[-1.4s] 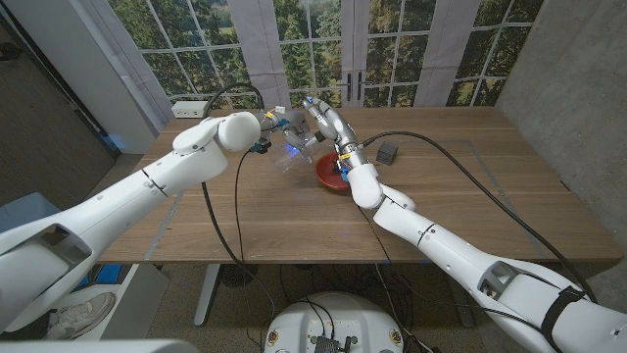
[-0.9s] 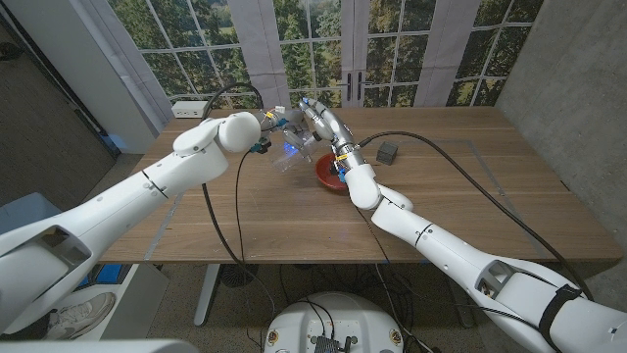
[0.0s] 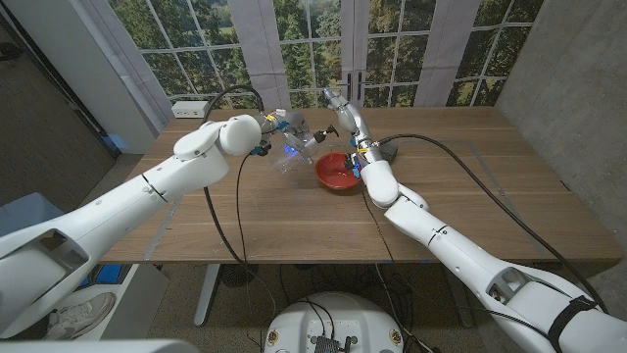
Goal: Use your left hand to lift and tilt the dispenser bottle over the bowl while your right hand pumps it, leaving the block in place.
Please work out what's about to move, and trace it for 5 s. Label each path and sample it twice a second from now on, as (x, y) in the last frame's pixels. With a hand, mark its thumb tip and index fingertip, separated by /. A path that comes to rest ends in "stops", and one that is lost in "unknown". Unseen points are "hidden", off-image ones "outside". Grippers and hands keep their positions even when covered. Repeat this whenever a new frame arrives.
clear pump dispenser bottle: (299, 152) (298, 152) (297, 153) (295, 152) (291, 148) (285, 146) (277, 147) (269, 151) (266, 160) (263, 168) (264, 171)
left robot hand: (312, 163)/(292, 149) (311, 163)/(291, 151) (310, 163)/(290, 150) (309, 159)/(290, 145) (307, 155)/(290, 139) (302, 152)/(284, 137) (294, 151)/(274, 139) (287, 151)/(265, 144) (283, 157)/(261, 151) (280, 163)/(257, 159) (281, 167)/(258, 164)
right robot hand: (326, 90)/(327, 95) (345, 82)/(343, 88) (360, 83)/(354, 87) (373, 85)/(364, 89) (385, 87)/(373, 92) (397, 90)/(383, 96) (411, 96)/(396, 102) (425, 104)/(409, 109) (433, 109)/(416, 114) (440, 114)/(424, 119) (445, 118)/(428, 122)

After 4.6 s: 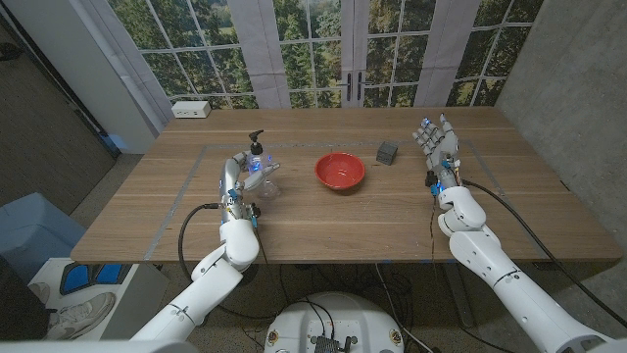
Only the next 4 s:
left robot hand: (279, 165)/(257, 161) (281, 168)/(258, 164) (281, 168)/(260, 161) (282, 167)/(258, 153) (284, 162)/(254, 144) (283, 149)/(253, 131) (272, 131)/(243, 113) (257, 115)/(231, 101) (249, 107)/(234, 98)

